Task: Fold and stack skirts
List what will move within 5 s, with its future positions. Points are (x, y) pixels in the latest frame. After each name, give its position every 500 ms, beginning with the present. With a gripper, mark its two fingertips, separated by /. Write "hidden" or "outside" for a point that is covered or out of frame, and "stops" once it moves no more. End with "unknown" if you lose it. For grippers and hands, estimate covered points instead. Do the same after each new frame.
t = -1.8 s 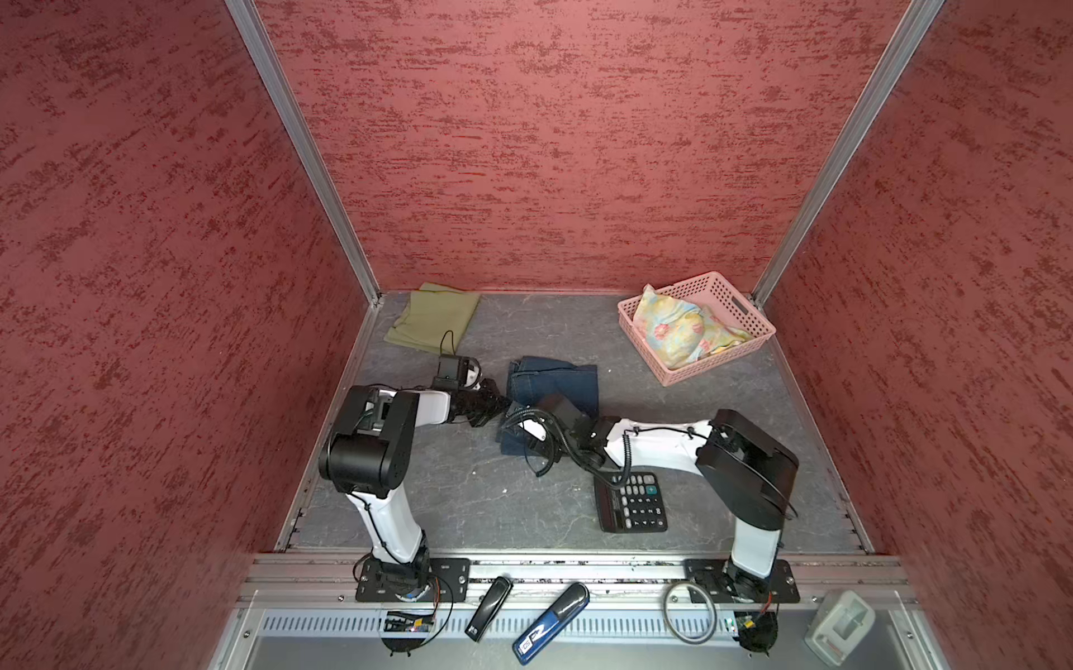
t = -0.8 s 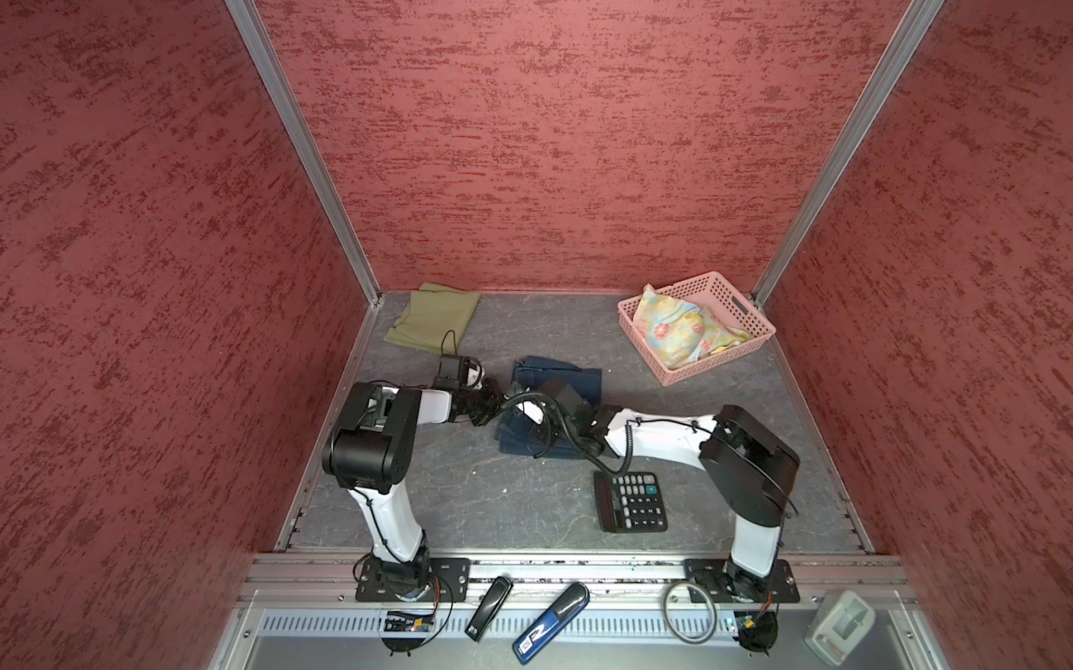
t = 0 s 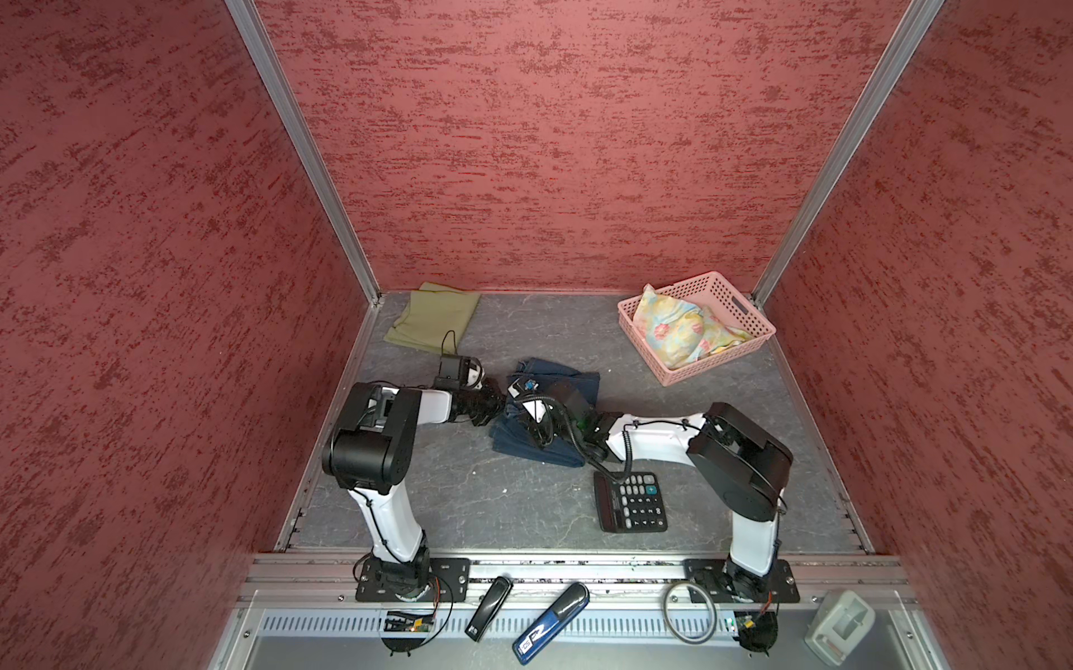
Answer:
blue denim skirt: (547, 412) (547, 413) (547, 414) (547, 414) (546, 413) (546, 411) (550, 409) (553, 407) (557, 407) (558, 400) (515, 348)
robot's left gripper: (512, 403)/(513, 403) (502, 404)/(510, 393) (486, 382)/(515, 363) (488, 393)/(518, 379) (494, 384)/(524, 373) (506, 371)/(533, 361) (507, 375)/(527, 363) (514, 381)/(532, 371) (521, 386)/(535, 378) (533, 373)/(535, 372) (490, 292)/(493, 290)
robot's right gripper: (515, 420)/(517, 417) (513, 398)/(534, 382) (569, 387)/(593, 386) (585, 410)/(609, 418) (571, 404)/(585, 411) (576, 405)/(583, 407) (582, 401)/(588, 404) (582, 394)/(588, 397) (585, 390)/(590, 394) (583, 385)/(595, 391) (587, 365)/(607, 367)

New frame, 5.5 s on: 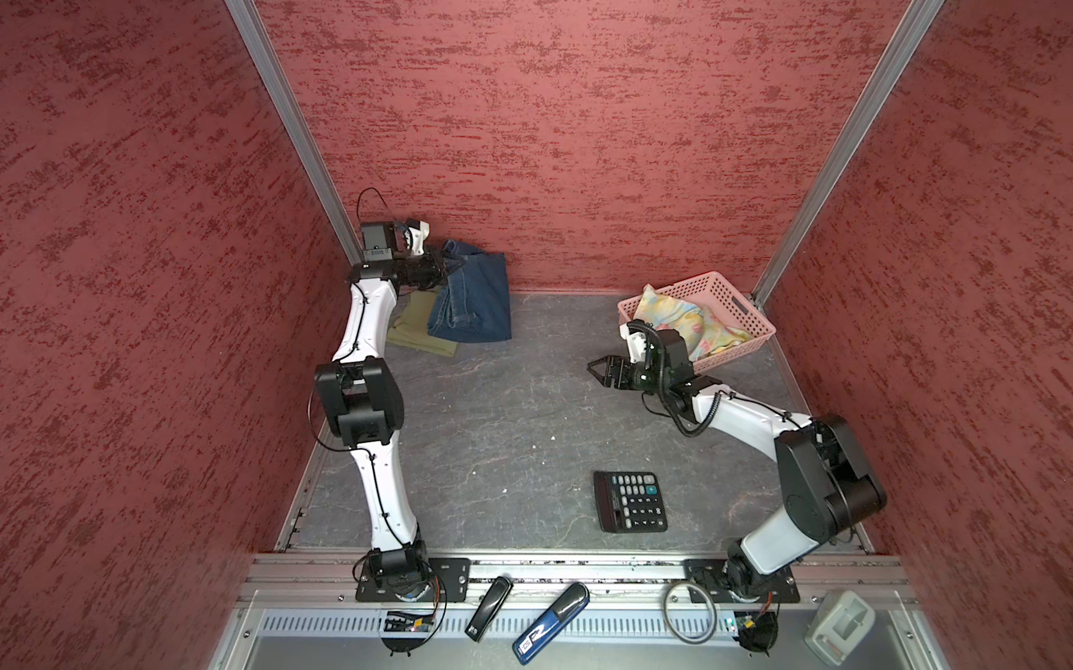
blue denim skirt: (471, 296) (438, 298) (426, 318) (426, 325) stops
pastel floral skirt: (682, 328) (682, 328) (682, 328) (682, 328) (682, 328) (682, 328) (680, 328) (675, 292) (604, 303) (551, 338) (540, 357)
robot's left gripper: (459, 263)/(462, 261) (414, 260)/(417, 257) (414, 293)/(417, 291) (393, 289)/(416, 278) (371, 253)/(409, 241) (494, 289)/(530, 290) (539, 328)/(572, 333) (525, 324)/(559, 325) (478, 337)/(512, 328) (433, 347)/(466, 331) (448, 361)/(479, 342)
robot's right gripper: (588, 367)/(608, 369) (587, 365)/(608, 367) (578, 365)/(599, 366) (576, 367)/(598, 367) (601, 320)/(637, 321) (690, 295)/(721, 310) (699, 331)/(715, 339) (703, 255)/(703, 255) (610, 207)/(611, 207) (602, 330)/(603, 330) (587, 350)/(587, 350)

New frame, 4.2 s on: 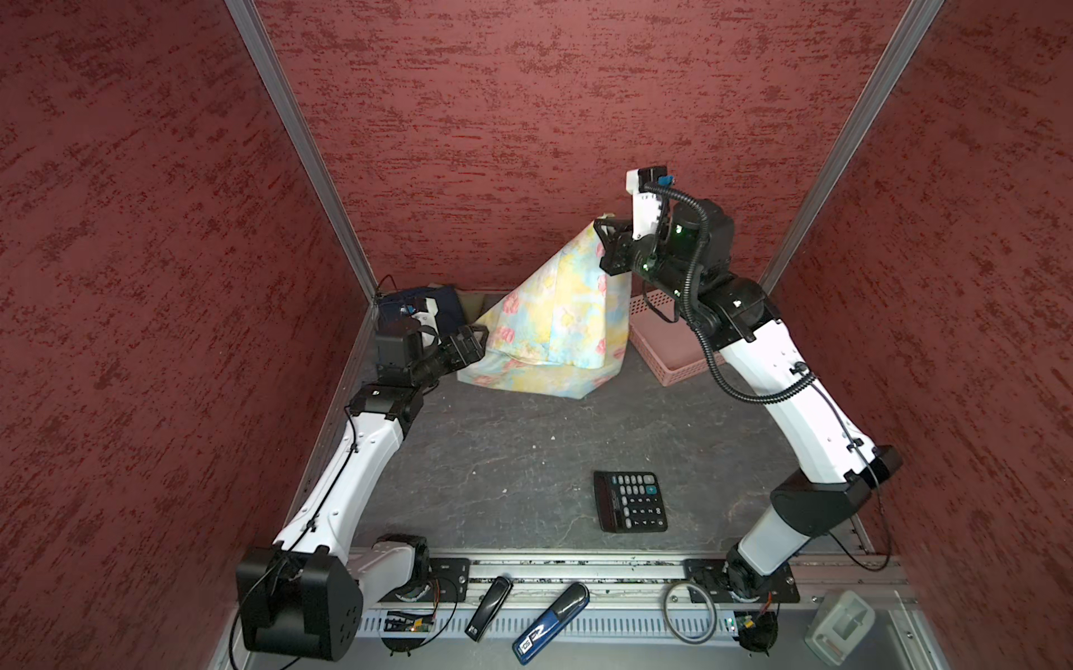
pastel floral skirt: (558, 327) (547, 346) (535, 365) (540, 386) (548, 408) (555, 425) (555, 425) (553, 423) (546, 413) (538, 403) (533, 391)
robot's left gripper: (453, 343)/(487, 330) (435, 347)/(467, 330) (432, 365)/(463, 343) (413, 366)/(444, 341) (432, 368)/(462, 345) (483, 346)/(517, 338) (523, 331)/(548, 334) (540, 339)/(541, 339) (529, 297)/(530, 297) (507, 338)/(508, 337) (501, 345)/(502, 345)
robot's right gripper: (599, 222)/(599, 222) (612, 391)/(612, 391) (552, 301)/(552, 301) (545, 212)/(545, 212) (580, 395)/(591, 396) (596, 367)/(620, 368) (599, 369)/(622, 369) (602, 369)/(625, 368) (592, 374)/(614, 374) (567, 350)/(586, 351) (543, 357)/(552, 358)

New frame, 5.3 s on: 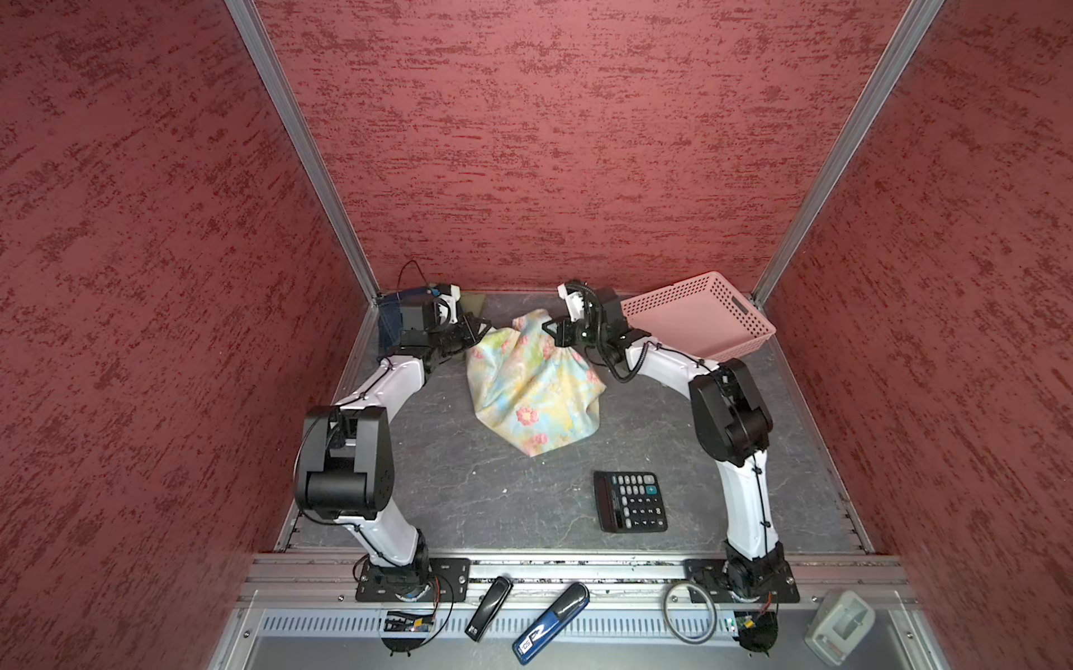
pastel floral skirt: (531, 384) (527, 338) (523, 434) (523, 437) (523, 438) (527, 401) (537, 302) (547, 379) stops
robot's left gripper: (489, 324)/(490, 324) (453, 292)/(454, 291) (465, 393)/(466, 392) (468, 416)/(468, 415) (469, 406)/(470, 405) (471, 369)/(472, 369) (449, 243)/(449, 243) (451, 376)/(469, 364) (464, 387)/(485, 375) (482, 424)/(509, 425) (478, 428)/(503, 432)
robot's right gripper: (545, 325)/(546, 325) (583, 305)/(583, 304) (580, 369)/(600, 358) (562, 403)/(580, 400) (554, 417)/(554, 417) (562, 369)/(562, 369) (605, 247)/(605, 247) (608, 379)/(627, 359) (594, 394)/(612, 389) (599, 407)/(620, 402) (604, 410)/(624, 404)

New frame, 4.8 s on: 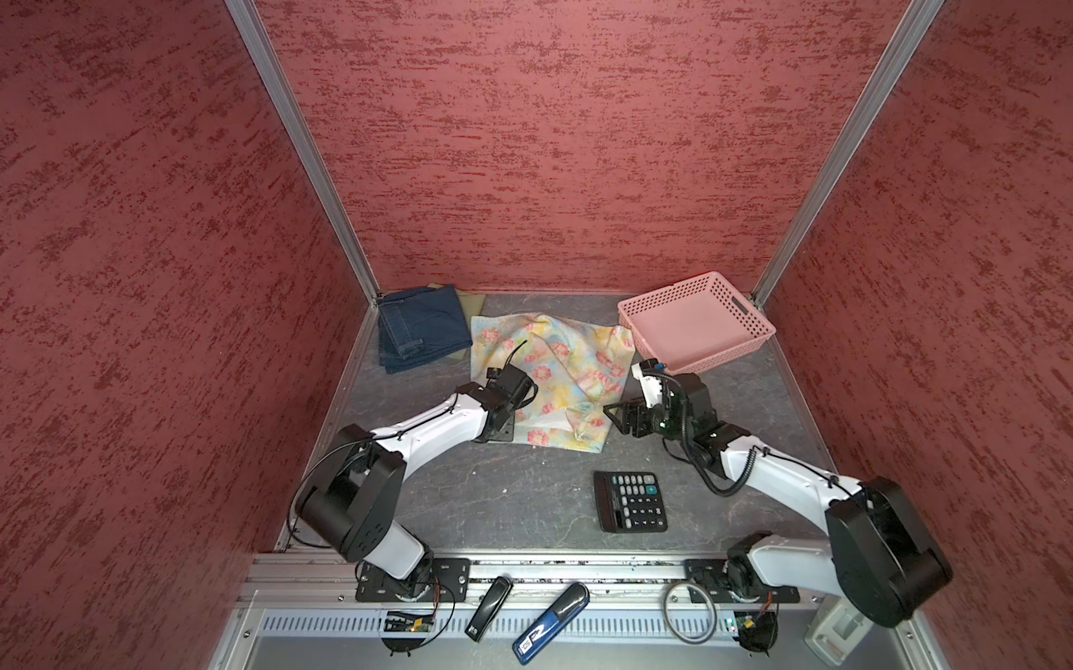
pastel floral skirt: (547, 380) (546, 382) (544, 384) (541, 385) (540, 383) (542, 382) (543, 379) (542, 364) (534, 328) (525, 318) (538, 379)
robot's left gripper: (473, 426)/(500, 428) (481, 429)/(491, 431) (469, 425)/(470, 425) (471, 428)/(472, 427) (474, 424)/(475, 424) (473, 421)/(474, 420) (465, 415)/(466, 415) (458, 385)/(458, 385) (441, 289)/(442, 289) (436, 263)/(437, 262) (452, 420)/(455, 417)
robot's right gripper: (603, 410)/(623, 405) (598, 412)/(619, 404) (585, 441)/(608, 426) (565, 449)/(587, 433) (556, 447)/(578, 435) (564, 436)/(564, 436) (593, 405)/(593, 404) (618, 373)/(618, 373) (633, 261)/(633, 261) (619, 242)/(619, 242) (622, 400)/(625, 399)

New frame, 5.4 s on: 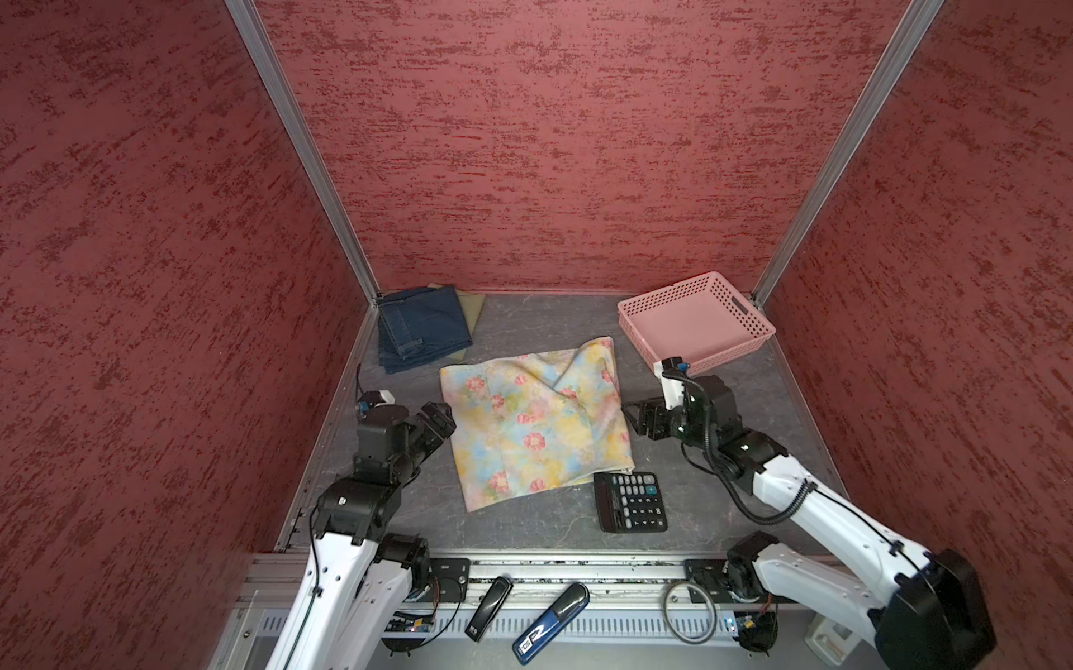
pastel floral skirt: (538, 420) (538, 420) (538, 419) (536, 415) (518, 420) (511, 420) (510, 420) (512, 418) (520, 416) (537, 409) (552, 404)
robot's left gripper: (420, 435)/(449, 408) (449, 447)/(482, 427) (453, 454)/(484, 435) (463, 436)/(484, 422) (476, 428)/(495, 413) (479, 426)/(498, 411) (475, 432)/(501, 412) (451, 444)/(473, 426) (475, 436)/(476, 436) (514, 424)/(515, 424) (509, 421)/(510, 421)
robot's right gripper: (622, 408)/(646, 404) (610, 417)/(632, 421) (610, 402)/(610, 402) (578, 382)/(578, 382) (524, 399)/(524, 398) (509, 389)/(509, 389) (507, 390)/(507, 390) (551, 373)/(552, 373) (563, 373)/(564, 373) (580, 366)/(580, 366) (563, 369)/(563, 369)

